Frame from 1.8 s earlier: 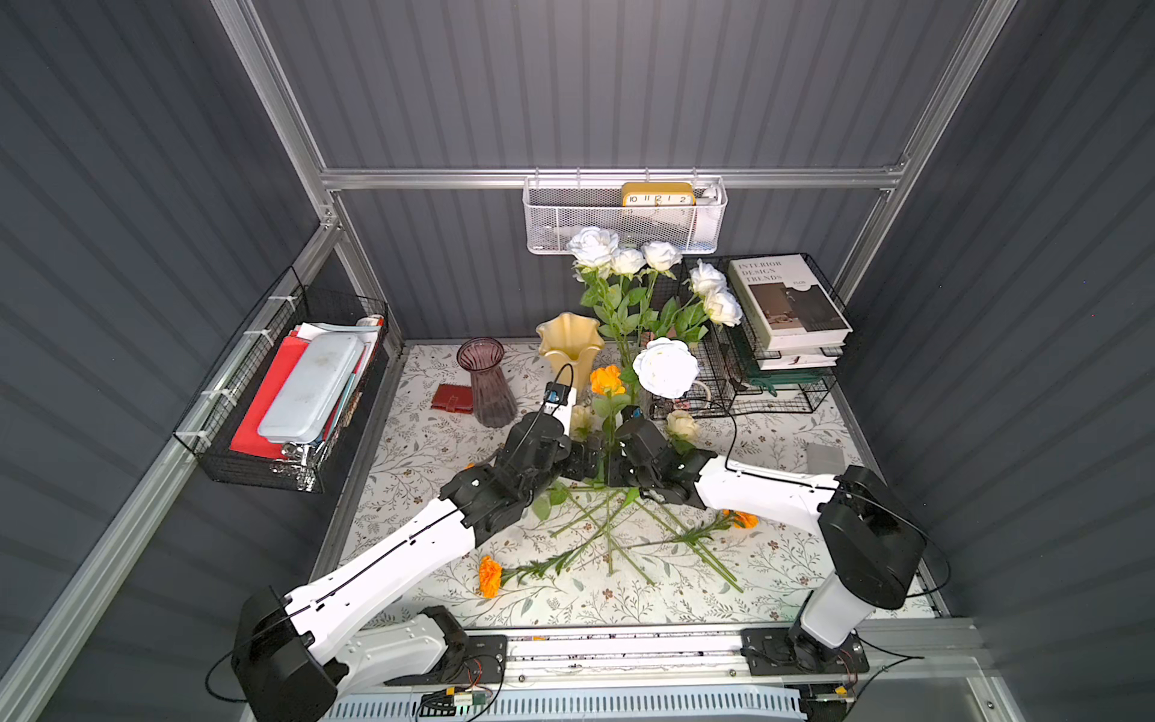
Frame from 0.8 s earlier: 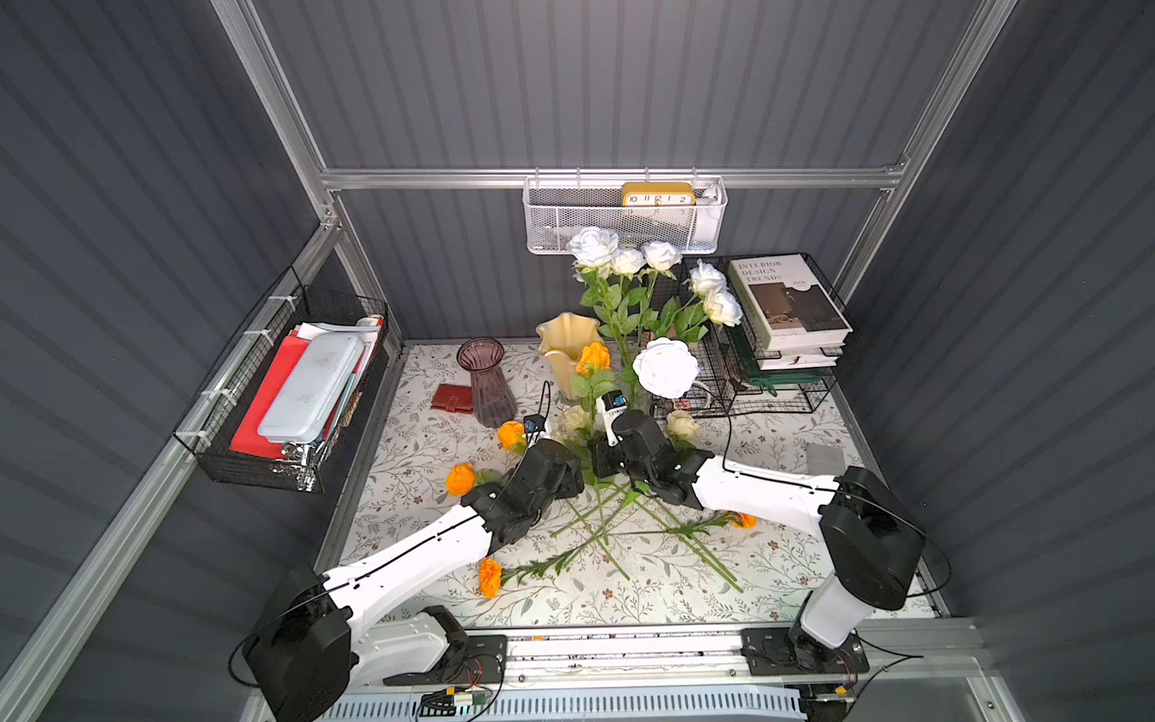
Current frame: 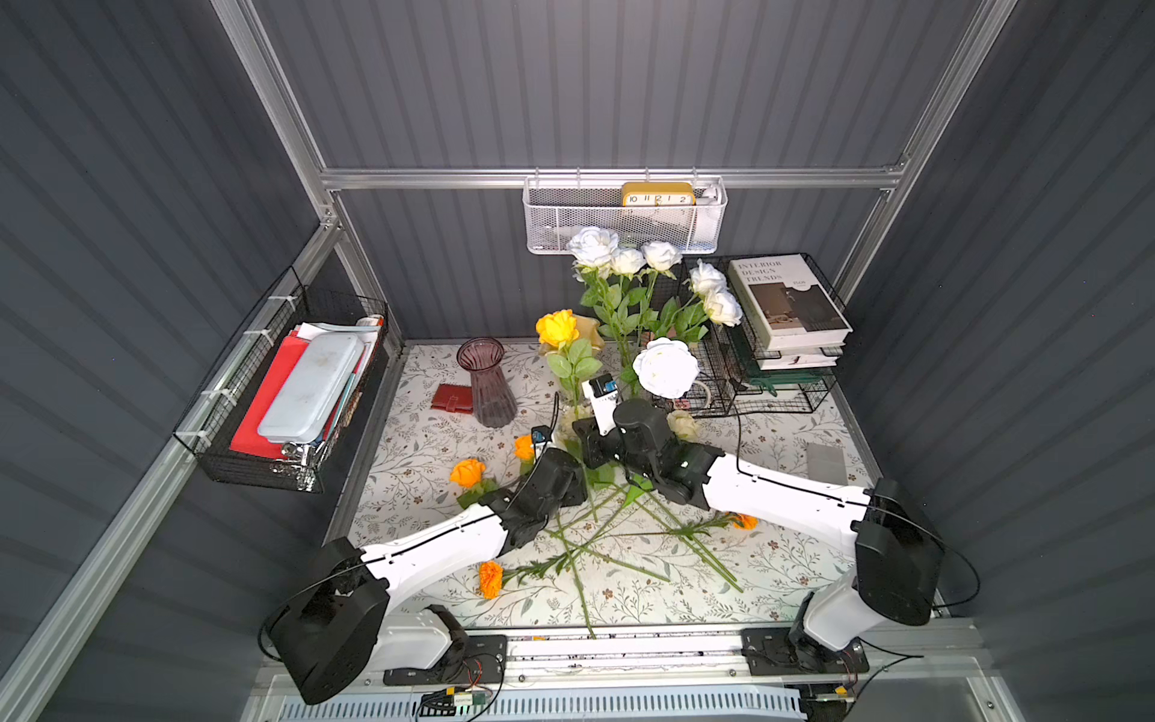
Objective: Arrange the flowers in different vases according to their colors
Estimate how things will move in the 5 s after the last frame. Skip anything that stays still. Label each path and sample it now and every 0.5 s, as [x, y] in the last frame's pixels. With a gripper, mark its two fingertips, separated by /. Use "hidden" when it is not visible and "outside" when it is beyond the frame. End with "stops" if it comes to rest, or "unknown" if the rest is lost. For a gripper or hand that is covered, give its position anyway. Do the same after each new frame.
yellow rose: [576, 404] [540, 339] [536, 295] [532, 251] [534, 315] [533, 340] stops
yellow rose: [554, 523] [554, 523] [554, 523] [554, 523] [554, 523] [554, 523] [554, 523] [554, 523] [554, 523] [559, 509] [520, 426]
large white rose: [659, 374] [652, 347] [663, 343] [675, 339] [688, 360] [681, 375] [671, 382] [679, 375] [652, 379] [659, 374] [663, 372]
robot's left gripper: [552, 473]/[580, 470] [503, 435]/[535, 424] [483, 425]/[516, 412] [483, 426]/[517, 414] [485, 427]/[521, 415] [484, 428]/[523, 415] [483, 431]/[521, 416] [482, 434]/[520, 418] [478, 437]/[517, 421] [474, 438]/[513, 421] [443, 436]/[482, 415]
robot's right gripper: [574, 424]/[575, 423] [541, 370]/[542, 369] [512, 289]/[514, 287] [537, 280]/[539, 279] [520, 324]/[553, 299] [530, 372]/[563, 341] [544, 487]/[566, 460] [542, 534]/[560, 520] [551, 524]/[563, 516] [550, 501]/[551, 501] [535, 442]/[536, 441]

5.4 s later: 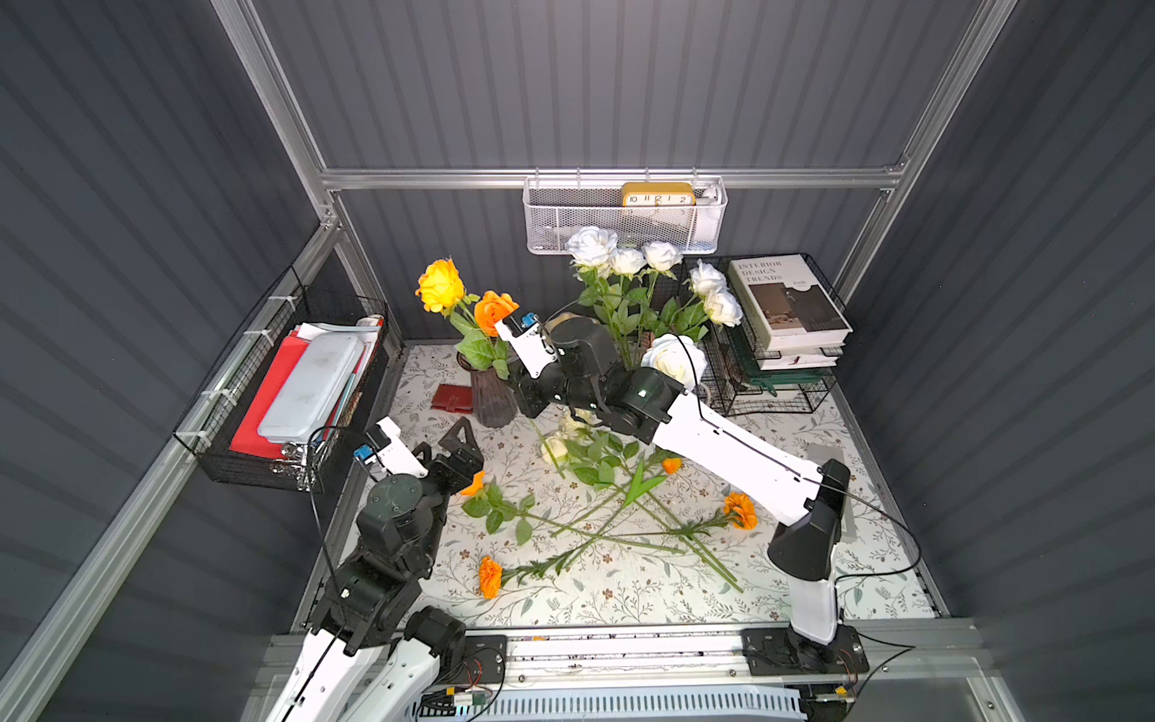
yellow rose: [489, 359] [482, 285] [505, 231] [507, 270] [510, 305] [537, 334] [549, 361] stops
large white rose: [666, 370] [662, 374] [677, 371] [693, 367] [684, 367] [686, 367] [688, 366] [679, 366] [668, 370] [659, 374] [659, 374]
robot's left gripper: [423, 442]/[460, 420] [426, 445]/[463, 423] [433, 444]/[471, 423] [438, 444]/[477, 424] [441, 442]/[480, 423] [445, 439]/[485, 421] [446, 439]/[486, 420] [448, 437]/[490, 419] [488, 422]/[531, 408] [474, 389]/[520, 373] [490, 358]/[533, 354]
robot's right gripper: [497, 373]/[498, 372] [496, 310]/[497, 309] [516, 238]/[518, 237] [514, 286]/[543, 266] [520, 300]/[557, 276] [553, 294]/[579, 282] [549, 305]/[569, 295] [540, 338]/[565, 321] [552, 396]/[577, 382] [578, 418]/[596, 399] [728, 447]/[750, 433]

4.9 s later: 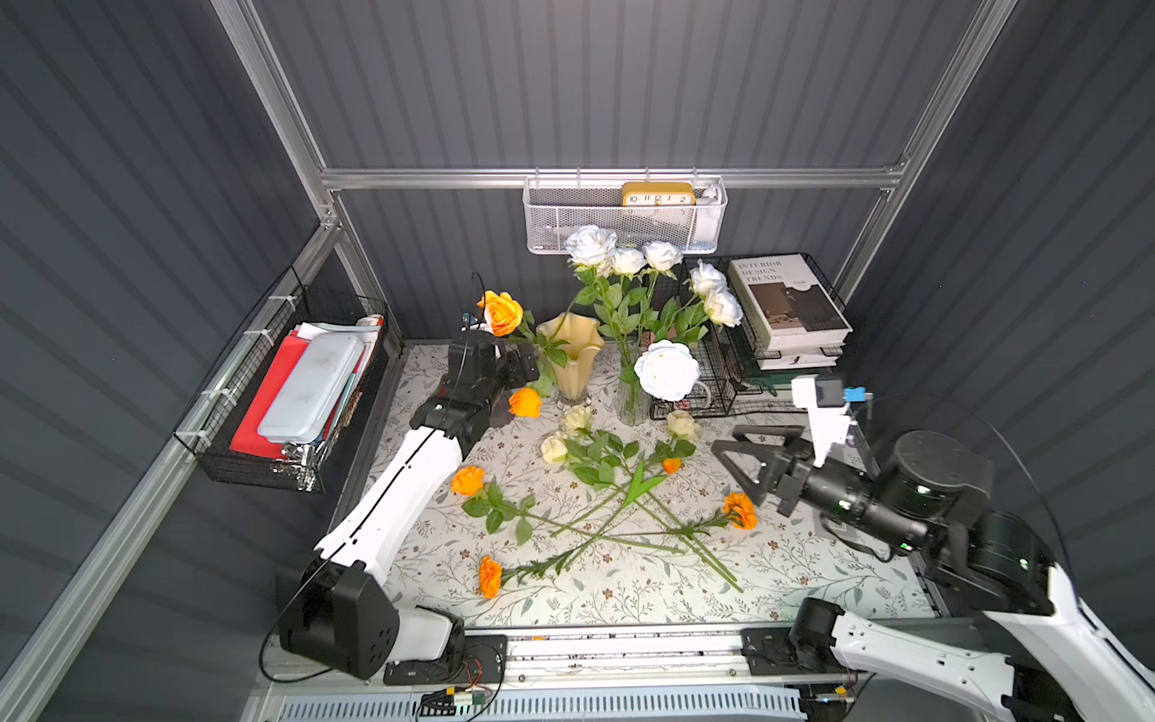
yellow rose: [532, 339] [533, 329] [531, 321] stops
yellow rose: [545, 357] [545, 357] [545, 357] [546, 354] [543, 351] [544, 353] [543, 354] [543, 357] [542, 368] [532, 389] [527, 401]
robot's left gripper: [483, 356]/[528, 348] [502, 370]/[543, 371] [507, 371]/[543, 373] [517, 422]/[551, 423] [504, 381]/[549, 380] [510, 356]/[549, 358] [517, 357]/[546, 360] [522, 373]/[542, 375] [513, 390]/[531, 392] [512, 418]/[535, 418] [491, 406]/[527, 402]
robot's right gripper: [707, 443]/[727, 427] [732, 458]/[762, 447] [732, 457]/[762, 446] [720, 458]/[751, 447] [717, 461]/[748, 450] [723, 460]/[755, 449] [724, 459]/[756, 449] [722, 460]/[754, 450] [720, 461]/[752, 451] [716, 464]/[747, 454] [640, 491]/[664, 475]

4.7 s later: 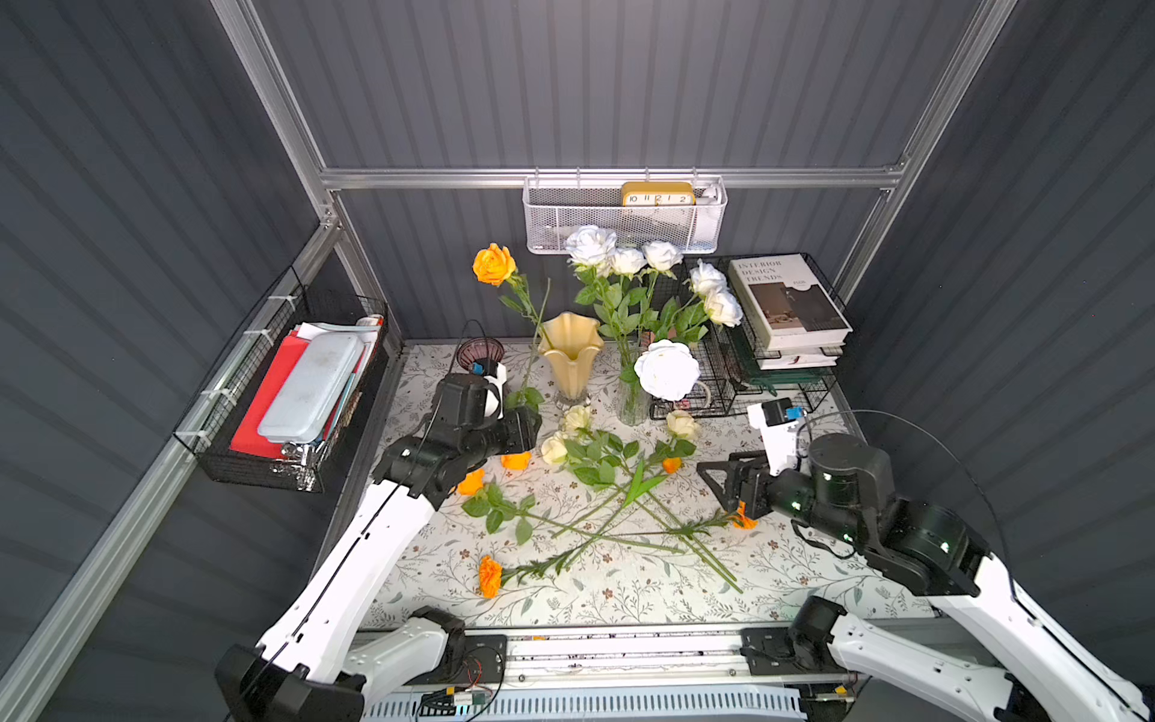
robot's left gripper: [509, 422]/[537, 420] [471, 389]/[512, 383] [444, 396]/[492, 381] [437, 382]/[488, 365] [470, 405]/[507, 395] [499, 405]/[536, 402] [505, 386]/[538, 384] [520, 377]/[533, 377] [527, 380]/[529, 381] [514, 385]/[539, 386] [529, 381]/[531, 382]
robot's right gripper: [696, 466]/[726, 455] [600, 524]/[623, 496] [547, 501]/[555, 457] [541, 438]/[534, 403] [586, 467]/[596, 425] [635, 476]/[660, 437] [659, 486]/[686, 448] [662, 489]/[690, 452] [663, 488]/[692, 452] [672, 488]/[702, 452] [672, 492]/[702, 457]

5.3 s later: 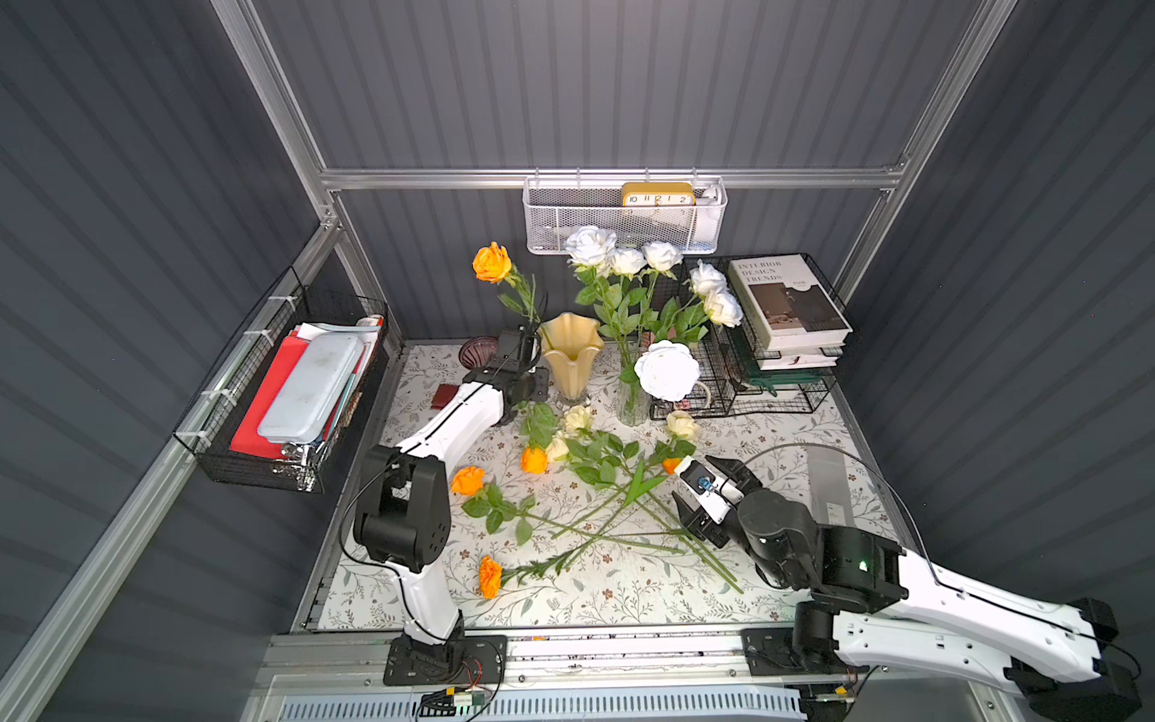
yellow rose: [536, 404] [532, 391] [550, 401] [619, 483] [594, 543] [587, 518] [592, 534] stops
robot's left gripper: [531, 381]/[533, 381] [523, 367]/[525, 367] [550, 385]/[552, 386] [610, 471]/[611, 473] [597, 508]/[601, 535] [573, 441]/[607, 477] [531, 433]/[588, 443] [499, 466]/[550, 449] [491, 472]/[541, 453] [484, 474]/[534, 455] [476, 473]/[526, 453]
robot's right gripper: [674, 491]/[704, 456] [673, 491]/[703, 457] [750, 425]/[798, 409] [832, 402]/[898, 404] [776, 419]/[835, 414] [716, 472]/[756, 464] [641, 542]/[665, 511] [618, 553]/[632, 520] [611, 541]/[623, 516] [606, 540]/[613, 526] [603, 536]/[608, 528]

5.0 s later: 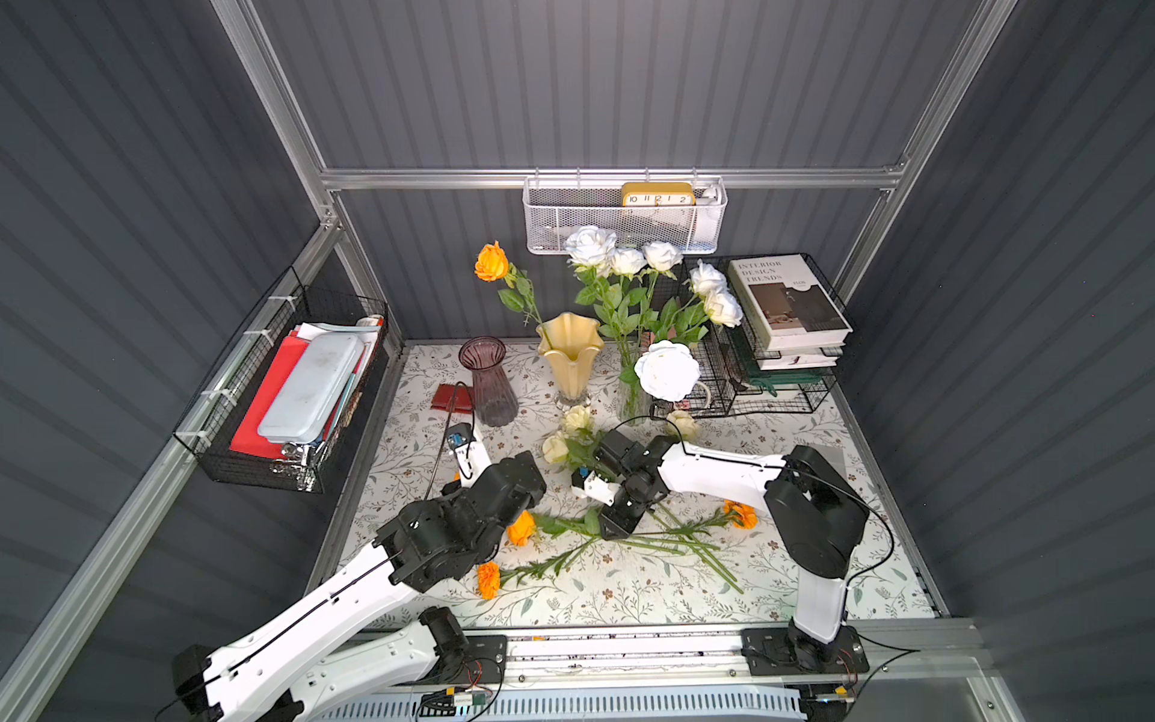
yellow rose: [594, 532] [605, 536] [601, 496] [548, 429] [483, 302] [490, 253] [506, 275] [521, 297] [531, 310] stops
robot's left gripper: [476, 473]/[526, 453] [473, 474]/[523, 455] [468, 479]/[519, 459] [412, 473]/[460, 438] [411, 475]/[460, 442] [441, 479]/[491, 453] [453, 476]/[503, 453] [453, 474]/[502, 451] [479, 470]/[525, 450] [505, 464]/[548, 448] [461, 456]/[498, 432]
robot's right gripper: [604, 537]/[609, 528] [612, 537]/[614, 535] [612, 514]/[613, 512] [568, 471]/[569, 470] [484, 349]/[485, 347] [525, 249]/[526, 248] [523, 297]/[546, 279] [535, 357]/[576, 320] [583, 505]/[617, 480] [619, 527]/[653, 504] [562, 535]/[588, 502]

